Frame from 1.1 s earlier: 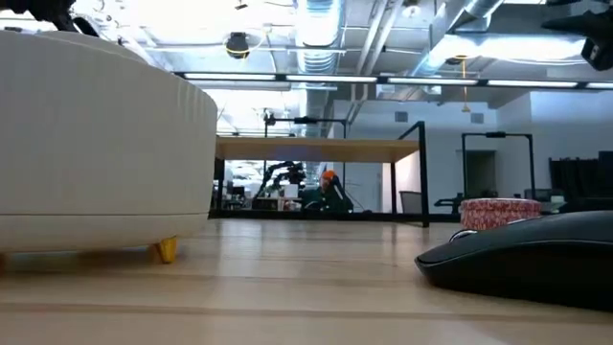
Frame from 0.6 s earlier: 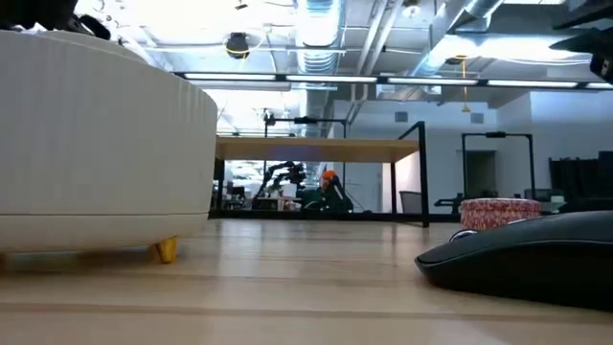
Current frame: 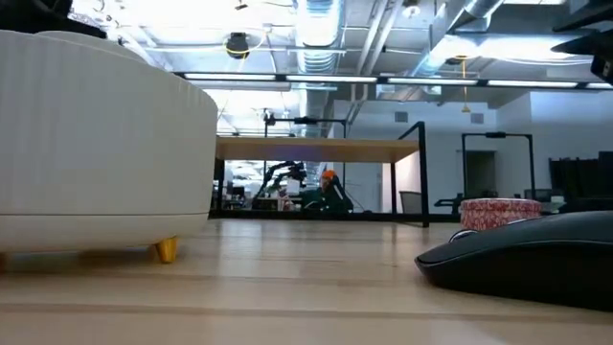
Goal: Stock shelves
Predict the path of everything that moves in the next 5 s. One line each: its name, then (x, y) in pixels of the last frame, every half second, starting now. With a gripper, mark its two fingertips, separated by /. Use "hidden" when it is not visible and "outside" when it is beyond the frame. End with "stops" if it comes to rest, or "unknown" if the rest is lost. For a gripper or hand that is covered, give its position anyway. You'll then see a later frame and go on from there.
left gripper: (107, 36)/(96, 46) (86, 40)/(65, 48) (106, 43)/(89, 54) (123, 54)/(100, 64) stops
right gripper: (551, 50)/(541, 26) (551, 50)/(541, 26) (551, 50)/(541, 26) (551, 50)/(541, 26) (550, 46)/(542, 23) (547, 28)/(543, 6) (540, 43)/(531, 19) (530, 80)/(509, 51) (519, 117)/(487, 82) (515, 132)/(478, 95) (515, 132)/(478, 95)

